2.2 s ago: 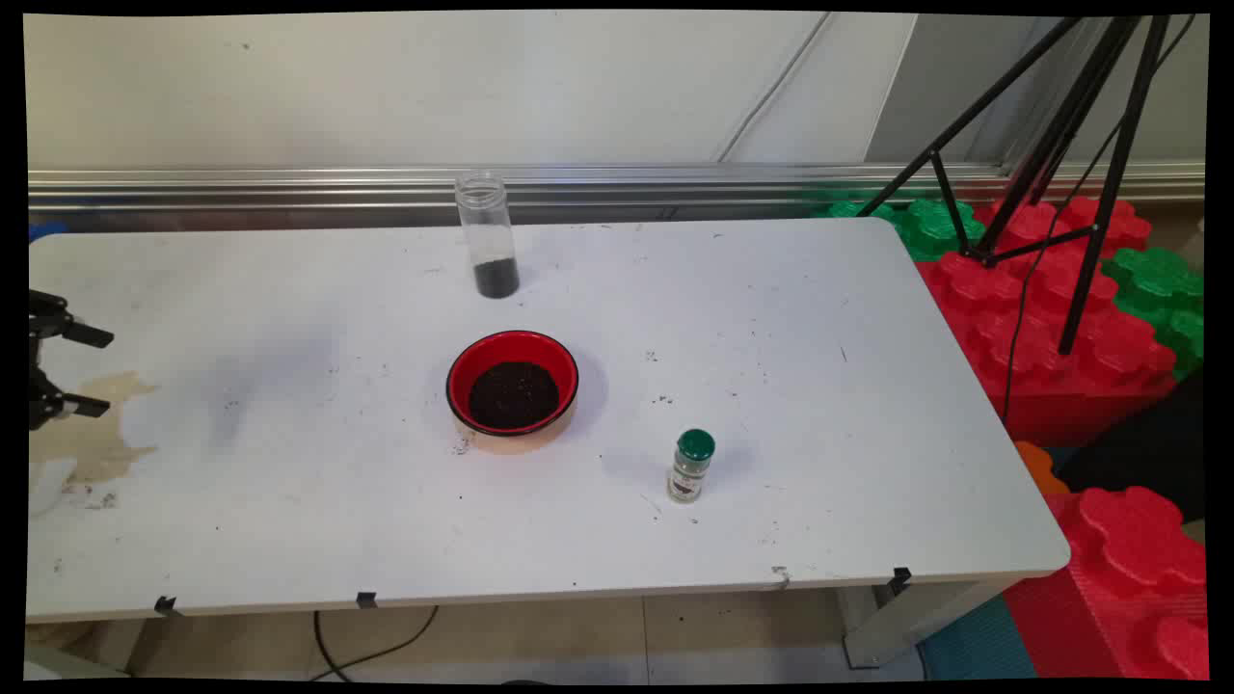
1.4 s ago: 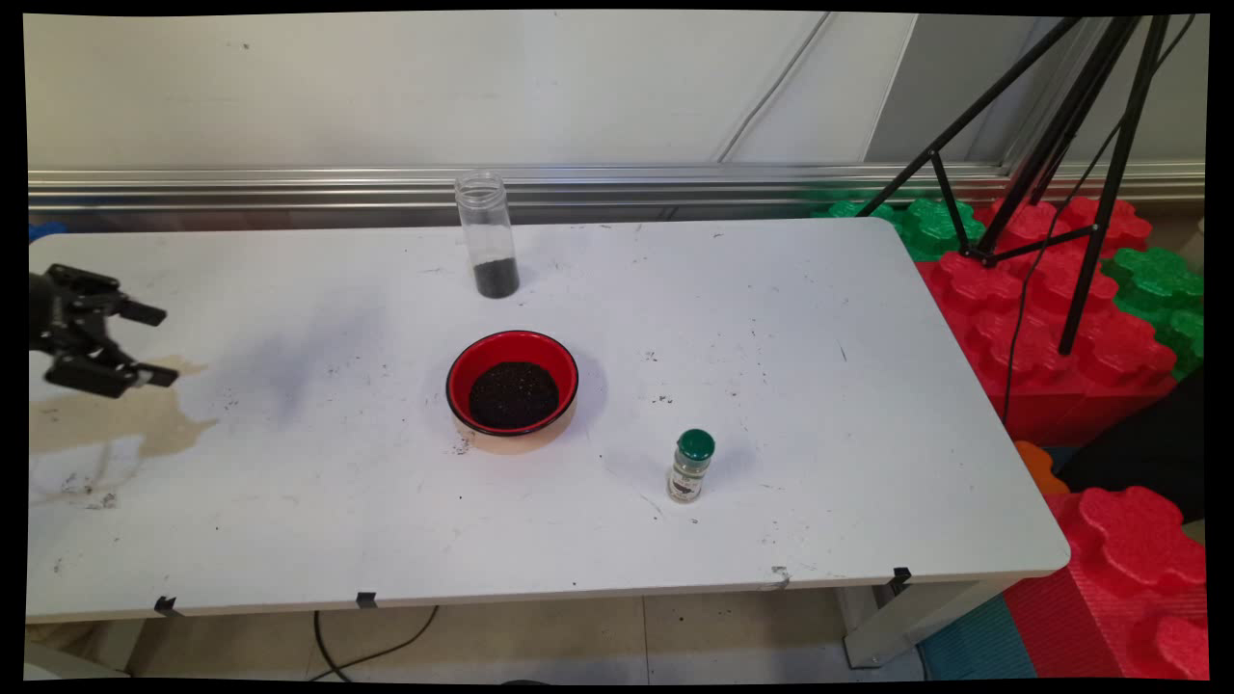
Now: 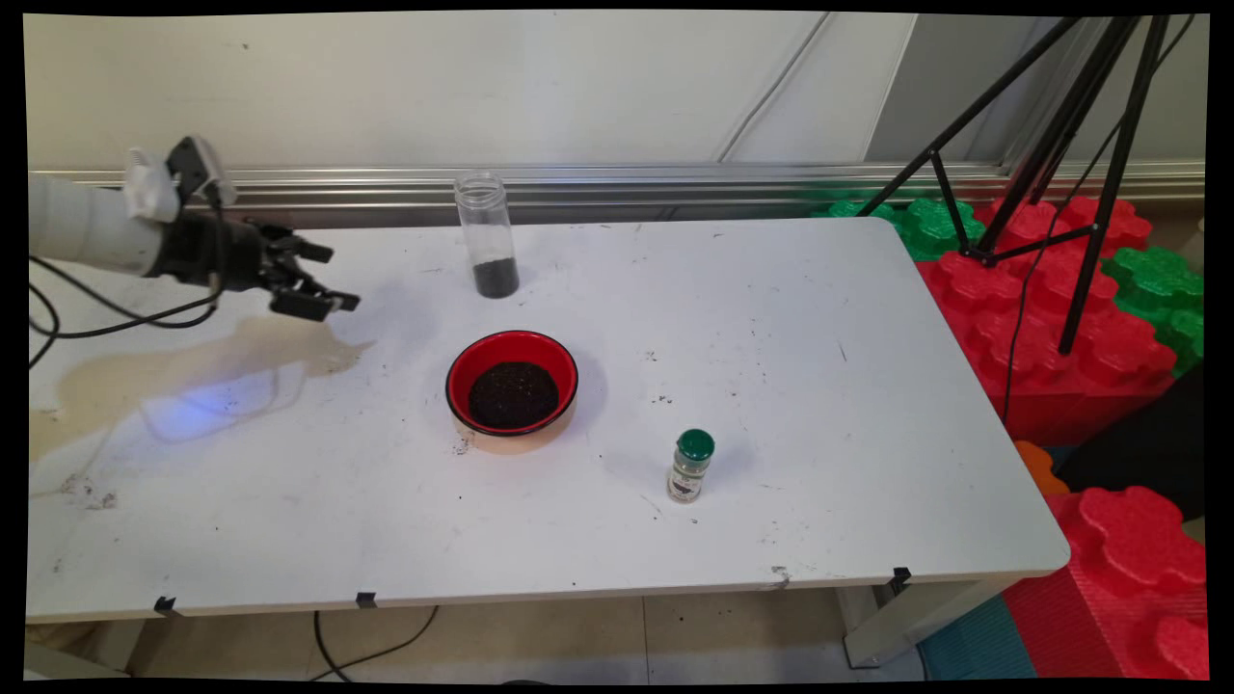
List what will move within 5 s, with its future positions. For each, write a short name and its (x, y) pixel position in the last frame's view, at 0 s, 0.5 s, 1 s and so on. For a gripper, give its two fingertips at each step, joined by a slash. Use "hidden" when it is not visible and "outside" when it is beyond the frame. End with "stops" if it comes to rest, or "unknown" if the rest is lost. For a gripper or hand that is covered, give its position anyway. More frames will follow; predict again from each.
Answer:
robot gripper: (332, 254)/(359, 303) (393, 240)/(415, 288) (424, 242)/(442, 289) (453, 245)/(467, 291) (470, 243)/(482, 288) (483, 239)/(494, 283) (492, 234)/(501, 279) (498, 231)/(508, 275) (504, 227)/(514, 271) (508, 224)/(519, 266) (512, 227)/(522, 262)

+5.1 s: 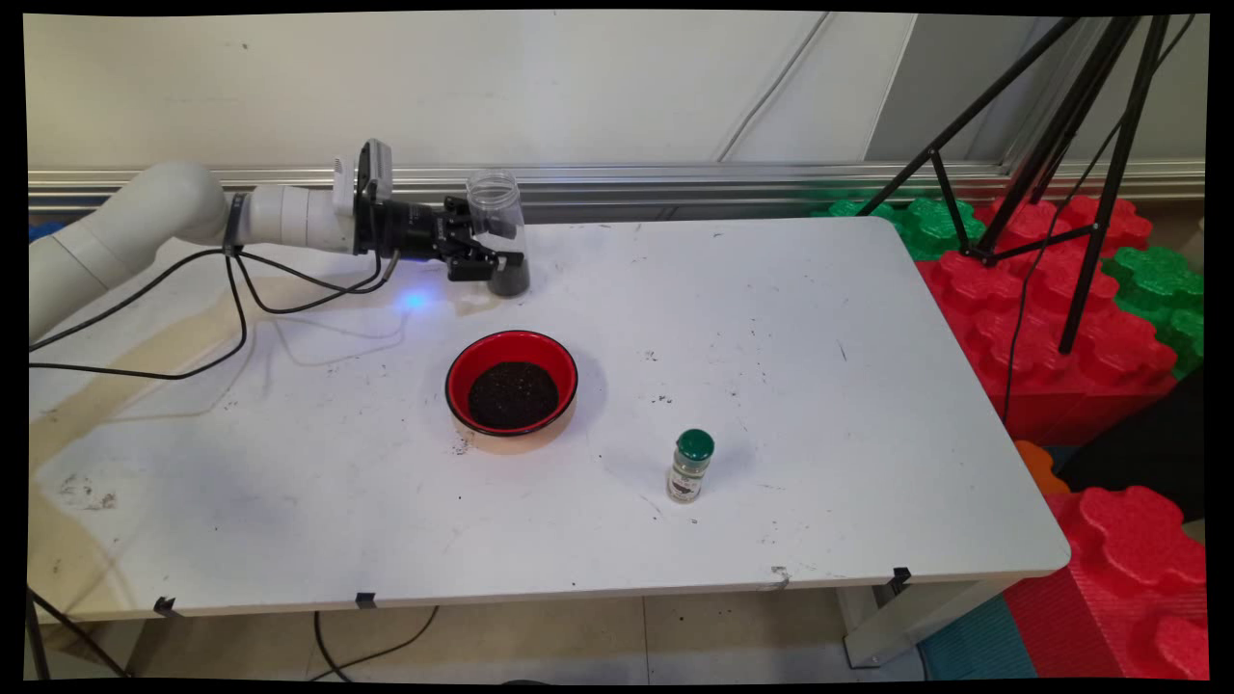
clear plastic jar: (499, 233) (498, 235) (494, 242) (490, 249) (491, 255) (493, 261) (496, 262) stops
robot gripper: (513, 227)/(522, 260) (511, 226)/(519, 262) (506, 231)/(512, 273) (502, 235)/(505, 283) (509, 238)/(507, 284) (516, 241)/(508, 285) (523, 241)/(511, 281) (527, 239)/(515, 273) (529, 240)/(518, 268) (532, 242)/(520, 265) (535, 243)/(524, 261)

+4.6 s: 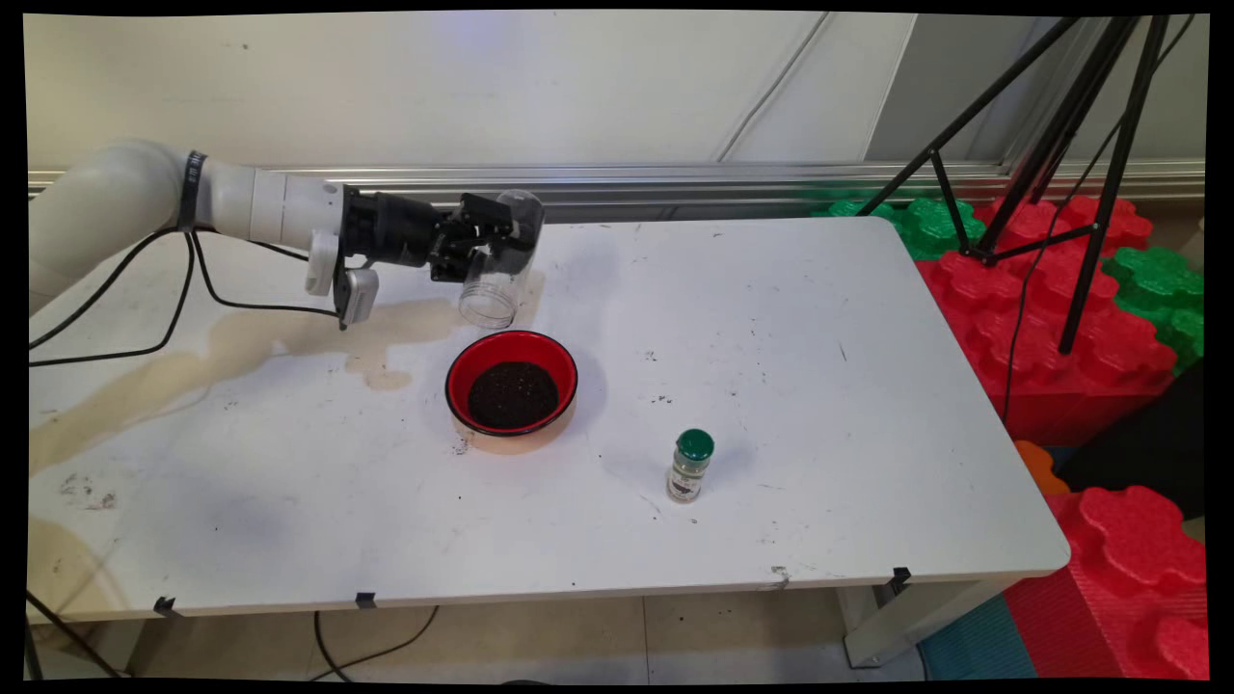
clear plastic jar: (501, 258) (505, 258) (510, 257) (514, 258) (516, 262) (520, 260) (522, 257) (522, 253) (522, 250) stops
robot gripper: (532, 243)/(521, 264) (536, 244)/(525, 260) (539, 244)/(530, 256) (543, 246)/(535, 253) (544, 252)/(538, 253) (547, 251)/(542, 248) (550, 250)/(544, 244) (551, 247)/(546, 240) (553, 244)/(547, 236) stops

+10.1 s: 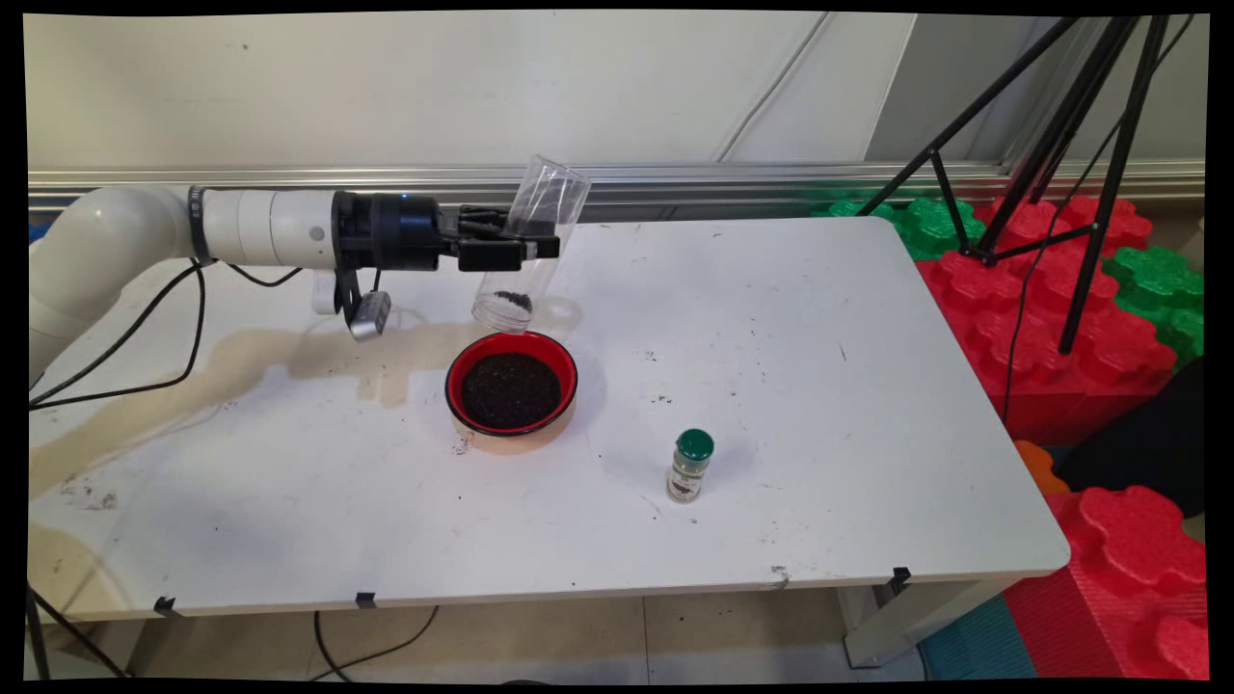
clear plastic jar: (532, 243) (530, 251) (528, 254) (525, 254) (522, 253) (516, 247) (509, 237) (500, 222) (486, 207) stops
robot gripper: (559, 249)/(551, 227) (557, 257)/(549, 235) (553, 260)/(548, 237) (552, 257)/(546, 237) (550, 254)/(544, 237) (547, 243)/(541, 234) (541, 225)/(534, 231) (530, 202)/(520, 226) (514, 179)/(505, 220) stops

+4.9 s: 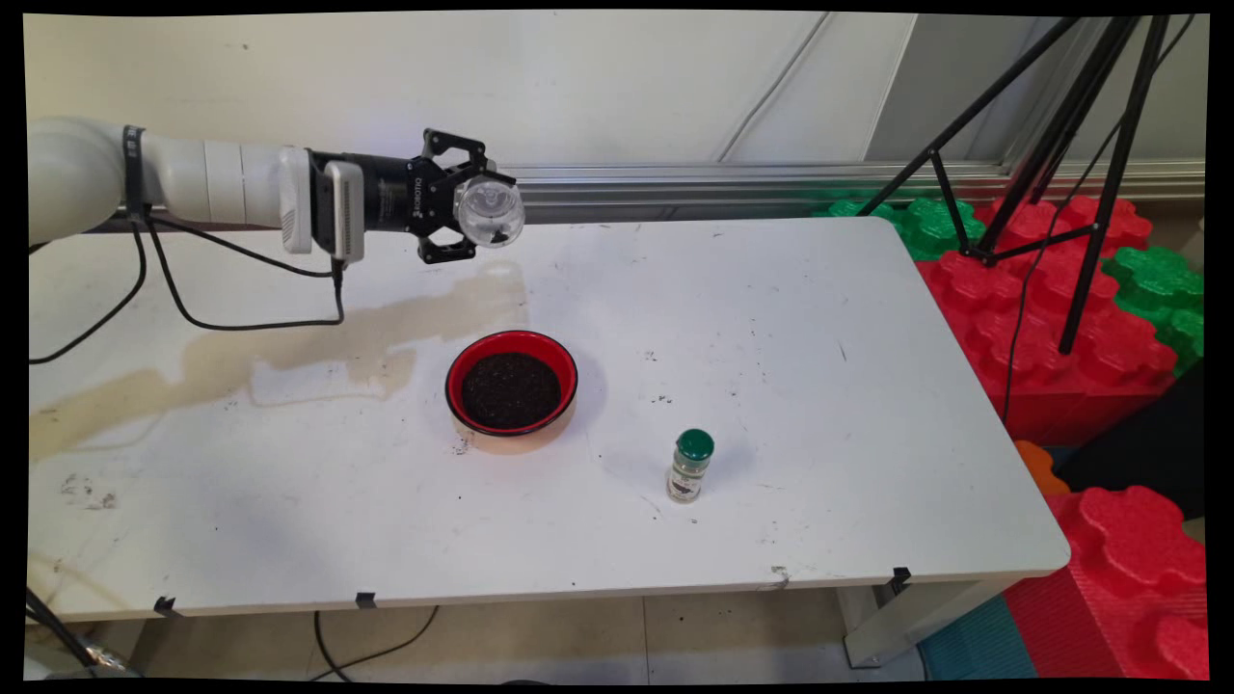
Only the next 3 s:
clear plastic jar: (488, 208) (499, 190) (508, 192) (517, 196) (523, 210) (529, 226) (534, 243)
robot gripper: (513, 181)/(503, 231) (520, 174)/(520, 222) (528, 183)/(531, 225) (536, 193)/(542, 229) (540, 207)/(546, 242) (543, 223)/(550, 257) (546, 239)/(553, 272)

